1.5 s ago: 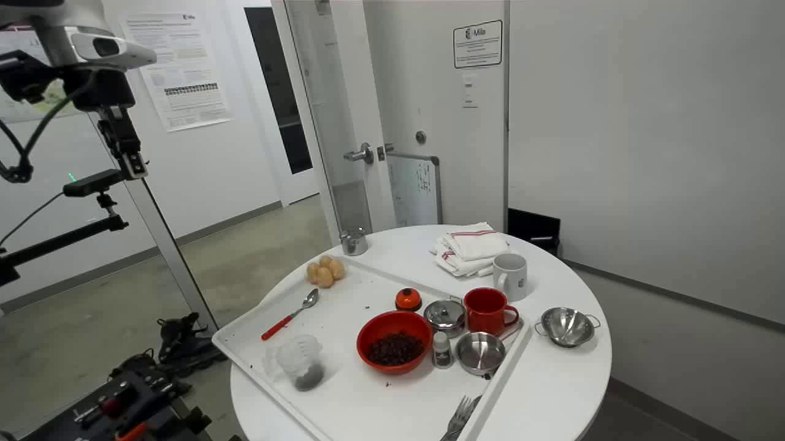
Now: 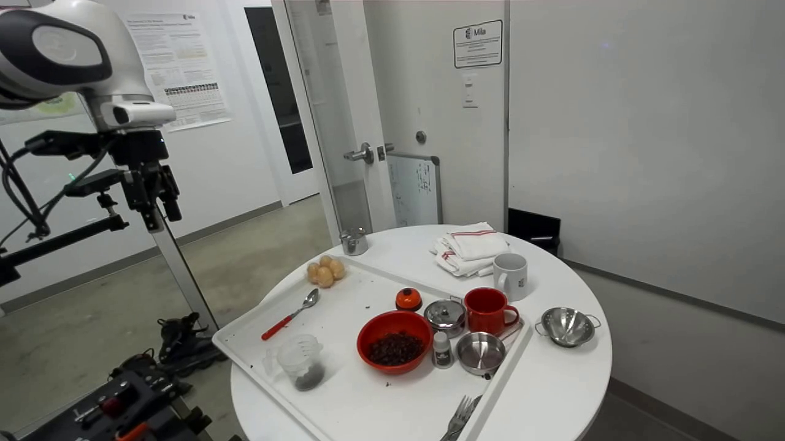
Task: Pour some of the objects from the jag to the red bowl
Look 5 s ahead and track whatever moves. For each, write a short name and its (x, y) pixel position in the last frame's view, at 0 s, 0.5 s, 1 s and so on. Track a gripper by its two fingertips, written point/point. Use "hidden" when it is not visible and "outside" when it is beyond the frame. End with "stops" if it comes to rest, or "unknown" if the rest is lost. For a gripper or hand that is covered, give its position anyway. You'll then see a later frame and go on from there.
gripper: (158, 233)/(176, 222) (165, 273)/(188, 257) (168, 289)/(193, 271) (188, 294)/(211, 274) (208, 312)/(233, 288) (220, 329)/(240, 305) (227, 327)/(244, 305) (239, 341)/(256, 318) (242, 357)/(261, 334) (247, 364)/(267, 340) (265, 362)/(284, 338)

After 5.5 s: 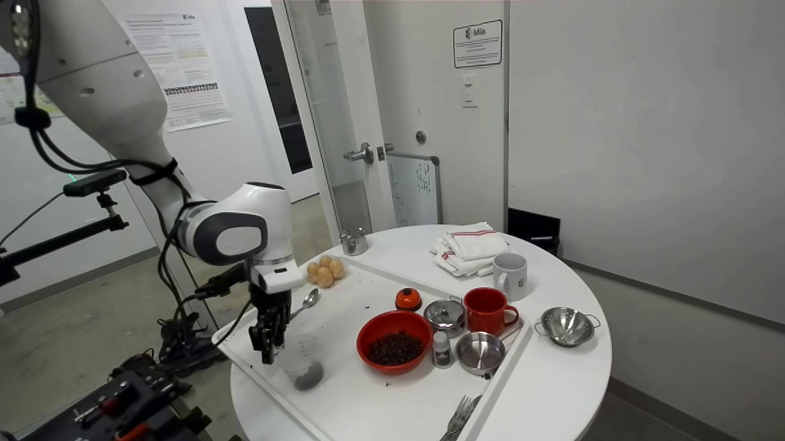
clear plastic measuring jug: (299, 363) (298, 357) (293, 322) (299, 289) (302, 290) (327, 292) (334, 285) (334, 288) (340, 289) (332, 283) (326, 267)
gripper: (269, 364)/(281, 348) (269, 358)/(275, 350) (264, 319)/(270, 313) (272, 283)/(277, 279) (276, 277)/(283, 273) (307, 278)/(315, 274) (312, 270)/(320, 264) (306, 270)/(314, 265) (322, 271)/(331, 266) (314, 266)/(323, 260) (314, 243)/(324, 238)

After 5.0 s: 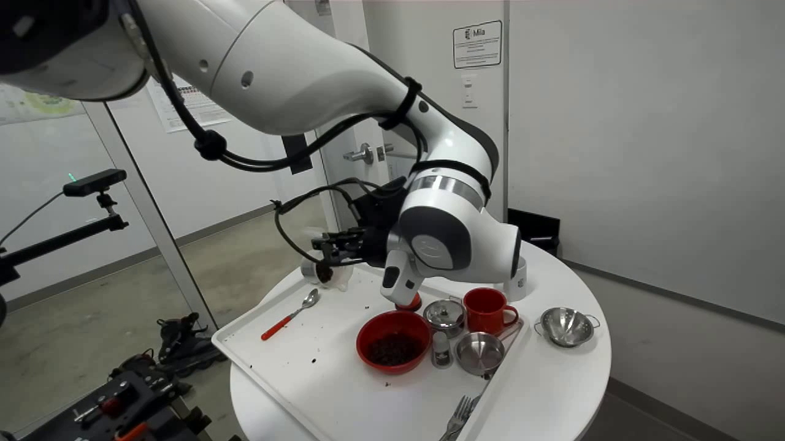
clear plastic measuring jug: (326, 267) (335, 258) (345, 250) (347, 243) (348, 238) stops
gripper: (314, 243)/(324, 238) (336, 234)/(345, 229) (340, 229)/(349, 223) (343, 225)/(352, 219) (346, 222)/(356, 217) (351, 220)/(361, 215) (352, 218)/(361, 214) stops

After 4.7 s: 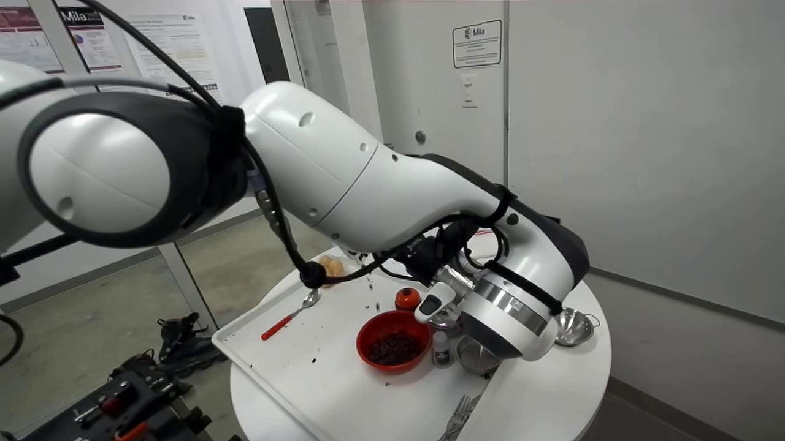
clear plastic measuring jug: (355, 240) (352, 239) (356, 257) (366, 272) (357, 284) (346, 295) (336, 307) (330, 326) (325, 339) stops
gripper: (356, 214)/(364, 210) (356, 217)/(365, 213) (354, 231)/(362, 228) (354, 250)/(362, 247) (349, 256)/(356, 252) (326, 263)/(333, 259) (313, 295)/(320, 290) (303, 316)/(310, 312) (300, 330)/(312, 323) (297, 327)/(323, 313) (325, 306)/(346, 285)

